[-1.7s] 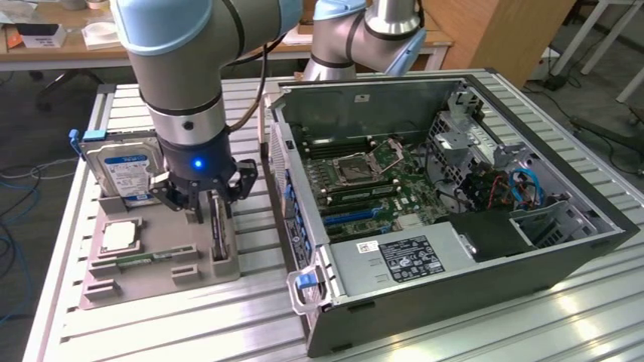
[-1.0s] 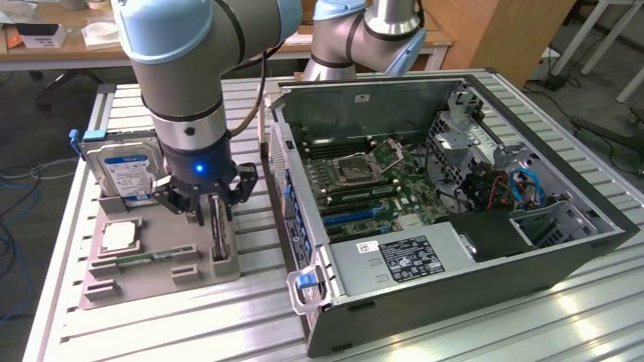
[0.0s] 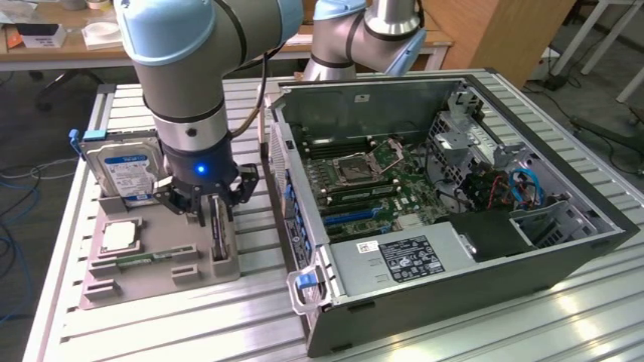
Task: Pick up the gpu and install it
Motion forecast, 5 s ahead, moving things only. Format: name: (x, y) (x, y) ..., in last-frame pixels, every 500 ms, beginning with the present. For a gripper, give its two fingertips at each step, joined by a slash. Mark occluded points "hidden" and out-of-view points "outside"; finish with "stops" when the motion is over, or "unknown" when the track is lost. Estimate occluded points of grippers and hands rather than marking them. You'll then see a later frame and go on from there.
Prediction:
graphics card: (218, 228) (218, 228) (218, 228) (218, 228) (218, 228) (218, 228) (218, 226) (217, 224) (216, 221) (215, 218) (214, 214)
gripper: (229, 219)/(204, 224) (227, 220)/(207, 224) (225, 221)/(210, 223) (223, 221)/(212, 223) (223, 221)/(212, 223) (223, 221)/(212, 223) (222, 220)/(212, 222) (222, 217)/(211, 219) (221, 214)/(210, 216) stops

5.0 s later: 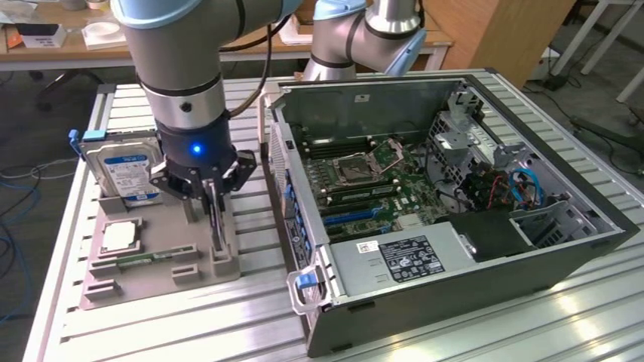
graphics card: (214, 214) (214, 213) (214, 212) (213, 209) (213, 207) (212, 205) (212, 203) (211, 201) (210, 197) (210, 193) (209, 189)
gripper: (220, 209)/(209, 211) (220, 208)/(209, 210) (220, 206)/(208, 208) (219, 204)/(208, 206) (219, 202)/(208, 204) (219, 201)/(207, 203) (218, 199)/(207, 201) (218, 197)/(207, 199) (218, 195)/(206, 197) (217, 190)/(205, 192) (216, 185)/(204, 187)

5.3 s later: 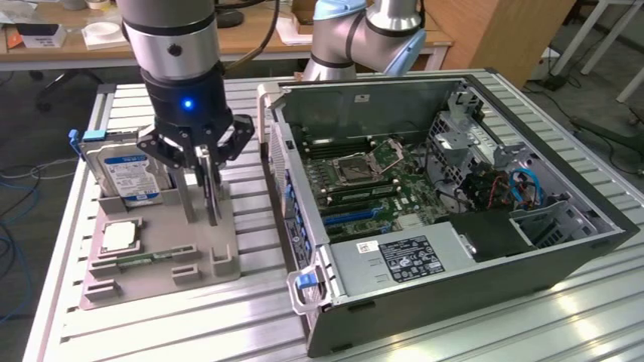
graphics card: (208, 186) (207, 181) (206, 177) (206, 173) (205, 170) (204, 167) (203, 164) (202, 161) (202, 158) (201, 153) (200, 148)
gripper: (216, 183)/(204, 185) (215, 178)/(203, 180) (214, 174)/(202, 176) (213, 169)/(201, 171) (213, 165)/(200, 167) (213, 164)/(200, 166) (213, 166)/(199, 168) (212, 164)/(199, 166) (211, 161)/(198, 163) (211, 157)/(197, 159) (210, 152)/(196, 154)

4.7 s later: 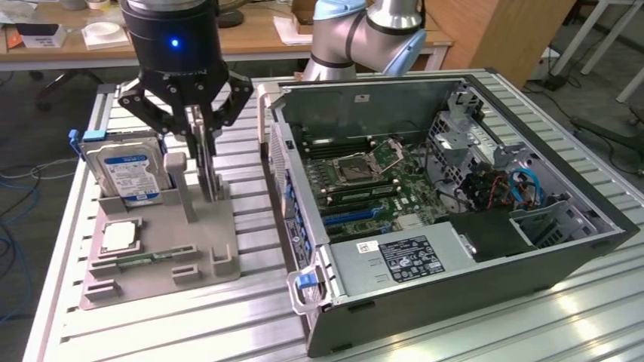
graphics card: (200, 151) (200, 146) (199, 141) (198, 137) (196, 132) (195, 127) (194, 122) (193, 116) (192, 109) (191, 102) (190, 96)
gripper: (210, 155)/(197, 157) (210, 151)/(196, 152) (209, 147)/(195, 148) (208, 143)/(194, 145) (208, 139)/(193, 141) (207, 134)/(192, 136) (206, 129)/(191, 131) (205, 124)/(190, 126) (204, 118)/(189, 119) (203, 111)/(187, 113) (201, 105)/(186, 106)

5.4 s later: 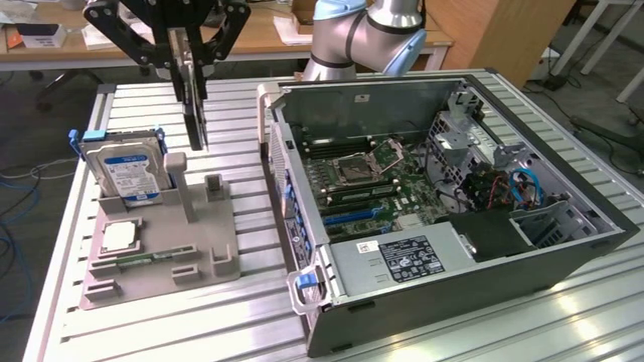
graphics card: (189, 92) (189, 92) (193, 92) (200, 91) (206, 90) (213, 90) (219, 90) (226, 90) (233, 91) (239, 91) (246, 91)
gripper: (201, 100)/(185, 102) (201, 100)/(185, 102) (204, 100)/(188, 101) (210, 100)/(194, 101) (215, 100)/(200, 101) (221, 99)/(206, 101) (226, 99)/(211, 100) (232, 98)/(217, 100) (238, 98)/(223, 100) (243, 98)/(228, 99) (250, 97)/(235, 99)

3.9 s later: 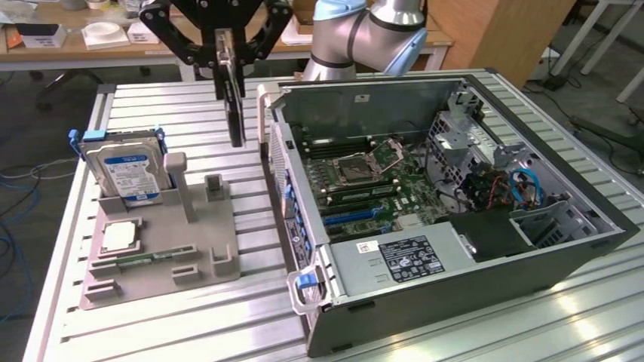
graphics card: (231, 90) (238, 91) (245, 91) (251, 91) (258, 92) (264, 92) (271, 93) (278, 93) (285, 93) (292, 94) (299, 94)
gripper: (237, 98)/(222, 100) (242, 98)/(227, 99) (249, 97)/(234, 99) (255, 97)/(240, 99) (261, 97)/(246, 98) (267, 96)/(252, 98) (273, 96)/(259, 97) (280, 95)/(266, 97) (286, 95)/(273, 96) (294, 94)/(280, 96) (302, 94)/(288, 95)

